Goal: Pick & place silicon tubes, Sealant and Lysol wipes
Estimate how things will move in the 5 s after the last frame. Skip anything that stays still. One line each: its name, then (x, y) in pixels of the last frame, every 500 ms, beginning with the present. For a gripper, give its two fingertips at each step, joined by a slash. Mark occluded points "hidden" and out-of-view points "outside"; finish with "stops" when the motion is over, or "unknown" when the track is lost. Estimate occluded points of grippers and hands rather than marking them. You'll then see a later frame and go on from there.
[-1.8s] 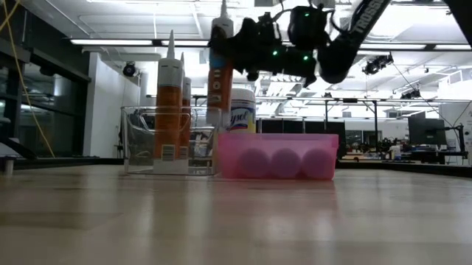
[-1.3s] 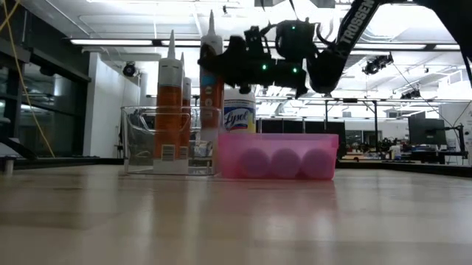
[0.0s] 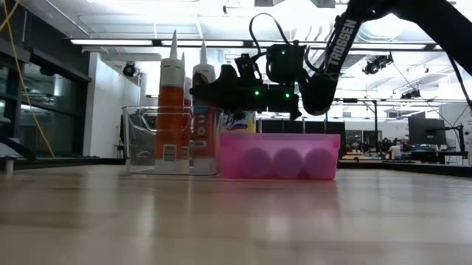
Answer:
robot's right gripper: (190, 91)/(196, 97) (189, 91)/(195, 98) (187, 92)/(197, 101) (186, 86)/(195, 95) (204, 72)/(213, 82) (242, 45)/(246, 57) (318, 12)/(308, 36) (363, 24)/(345, 47) (359, 64)/(358, 65) (365, 60)/(365, 60) (387, 49)/(387, 49)

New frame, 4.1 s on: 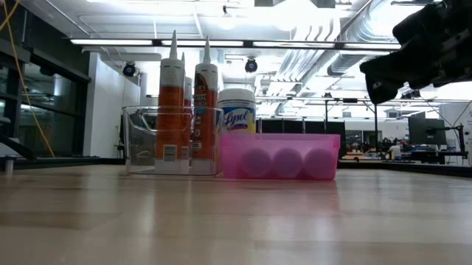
robot's left gripper: outside outside outside outside outside outside outside outside (171, 36)/outside (134, 50)/(127, 6) (116, 37)/outside
robot's right gripper: (360, 66)/(359, 67) (369, 57)/(369, 57) (387, 50)/(387, 50) (381, 56)/(381, 56) (378, 57)/(378, 57) stops

